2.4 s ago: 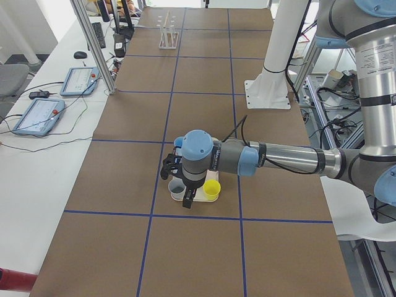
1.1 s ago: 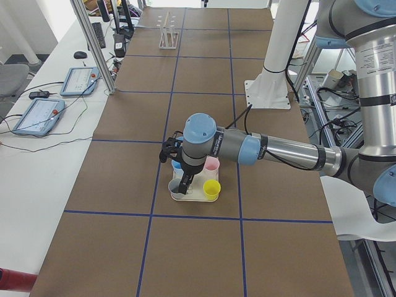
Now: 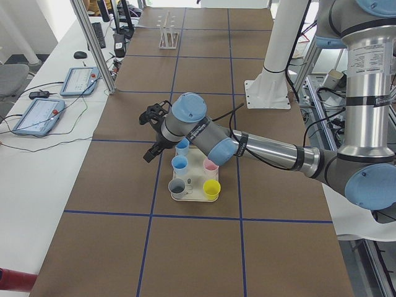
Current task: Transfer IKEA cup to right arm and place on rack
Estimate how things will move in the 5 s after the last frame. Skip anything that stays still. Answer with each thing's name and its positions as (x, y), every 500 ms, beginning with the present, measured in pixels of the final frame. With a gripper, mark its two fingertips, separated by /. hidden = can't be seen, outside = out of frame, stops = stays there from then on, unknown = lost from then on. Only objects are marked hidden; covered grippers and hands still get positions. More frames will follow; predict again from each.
grey cup: (177, 188) (177, 188) (177, 188) (177, 188) (177, 188) (177, 188) (174, 171) (175, 130) (177, 88) hidden hidden
robot's left gripper: (149, 159)/(165, 144) (154, 168)/(169, 154) (157, 187)/(170, 172) (161, 196)/(173, 182) (166, 201)/(176, 189) (172, 193)/(173, 192) (164, 187)/(165, 186) (155, 154)/(156, 153) (172, 101)/(172, 101) (189, 67)/(189, 66) (201, 55)/(201, 54)
robot's right gripper: (196, 9)/(191, 5) (197, 16)/(193, 14) (201, 25)/(197, 23) (201, 27)/(197, 25) (201, 27)/(197, 25) (201, 27)/(197, 25) (200, 28)/(195, 25) (196, 32)/(188, 31) (197, 44)/(186, 43) (202, 55)/(190, 53) (206, 61)/(193, 59)

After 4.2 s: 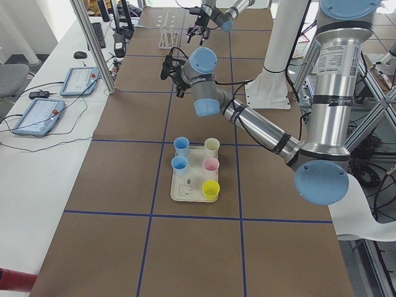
robot's left gripper: (178, 88)/(178, 88) (193, 61)/(193, 61) (202, 54)/(202, 54) (202, 57)/(202, 56) (201, 58)/(201, 57) (201, 60)/(201, 59) (202, 60)/(202, 60) (201, 61)/(202, 58) (195, 65)/(197, 51) (184, 86)/(188, 70) (170, 114)/(180, 101)
robot's right gripper: (199, 48)/(187, 46) (204, 57)/(191, 56) (207, 61)/(193, 59) (209, 61)/(195, 60) (210, 61)/(196, 60) (211, 60)/(197, 59) (210, 60)/(197, 59) (209, 61)/(199, 60) (208, 60)/(199, 60) (194, 58)/(186, 56) (175, 45)/(167, 40)

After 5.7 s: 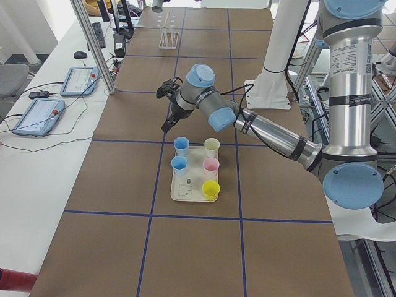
grey cup: (157, 6) (156, 4) (157, 6) (157, 9) (158, 12) (159, 15) (160, 18) (160, 21) (160, 23) stops
robot's left gripper: (165, 131)/(178, 119) (166, 131)/(178, 118) (166, 131)/(178, 118) (165, 131)/(178, 119) (165, 132)/(178, 119) (166, 132)/(178, 119) (166, 133)/(178, 120) (166, 133)/(178, 120) (166, 134)/(178, 121) (166, 142)/(178, 128) (167, 162)/(178, 147)
robot's right gripper: (160, 10)/(152, 5) (157, 6)/(150, 4) (158, 7)/(150, 6) (160, 11)/(152, 10) (161, 15)/(153, 14) (161, 18)/(154, 17) (162, 19)/(154, 19) (163, 19)/(153, 20) (162, 20)/(151, 19) (164, 29)/(153, 24) (173, 35)/(163, 28)

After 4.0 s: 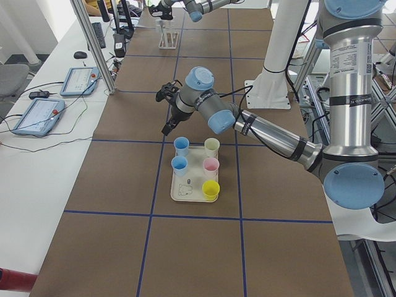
light blue cup: (179, 165) (179, 165) (179, 165) (179, 165) (178, 164) (178, 163) (177, 155) (177, 128) (180, 104) (185, 83) (191, 62)
robot's left gripper: (166, 134)/(178, 121) (166, 142)/(178, 129) (167, 162)/(178, 148) (175, 170)/(182, 155) (174, 174)/(180, 162) (174, 170)/(177, 164) (174, 164)/(174, 164) (173, 142)/(173, 142) (179, 98)/(179, 98) (192, 68)/(192, 67) (195, 65)/(195, 65)
robot's right gripper: (162, 20)/(151, 19) (164, 29)/(153, 24) (174, 35)/(163, 28) (180, 39)/(170, 32) (181, 40)/(171, 34) (181, 40)/(171, 34) (182, 42)/(172, 36) (185, 48)/(174, 43) (191, 63)/(179, 59) (201, 72)/(188, 69) (207, 75)/(193, 72)

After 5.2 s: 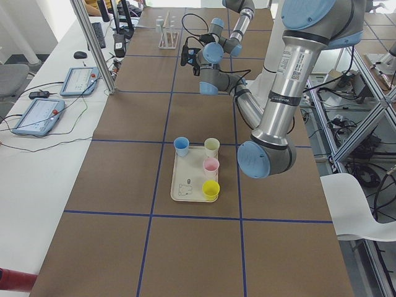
light blue cup: (192, 56) (195, 59) (197, 62) (197, 62) (197, 62) (195, 62) (190, 61) (182, 49) (172, 32) (163, 16) (160, 12)
robot's left gripper: (194, 65)/(194, 65) (197, 68)/(197, 67) (198, 71)/(198, 70) (199, 72)/(199, 72) (200, 72)/(200, 72) (197, 74)/(198, 66) (187, 87)/(191, 72) (176, 112)/(184, 99) (170, 134)/(182, 121) (171, 141)/(184, 127) (171, 141)/(184, 128)
robot's right gripper: (208, 75)/(194, 72) (209, 74)/(195, 71) (209, 73)/(194, 71) (208, 73)/(194, 70) (207, 74)/(196, 71) (207, 73)/(196, 71) (201, 73)/(191, 70) (183, 67)/(175, 62) (173, 44)/(165, 37) (166, 21)/(157, 16) (163, 10)/(155, 7)

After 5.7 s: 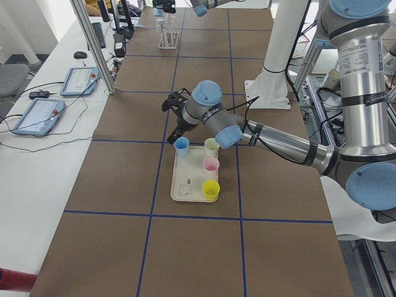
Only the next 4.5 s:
light blue cup: (158, 11) (158, 13) (158, 16) (158, 19) (158, 22) (158, 26) (158, 30) stops
robot's left gripper: (171, 141)/(184, 128) (171, 142)/(184, 128) (171, 142)/(184, 128) (171, 143)/(184, 129) (171, 143)/(184, 129) (171, 143)/(184, 129) (171, 143)/(184, 129) (171, 142)/(183, 128) (179, 146)/(188, 131) (181, 152)/(187, 137)
robot's right gripper: (160, 14)/(153, 12) (160, 16)/(152, 15) (159, 20)/(151, 18) (160, 22)/(153, 21) (161, 25)/(154, 24) (161, 26)/(153, 25) (161, 26)/(153, 25) (160, 28)/(151, 24) (169, 36)/(159, 27) (180, 46)/(171, 39)

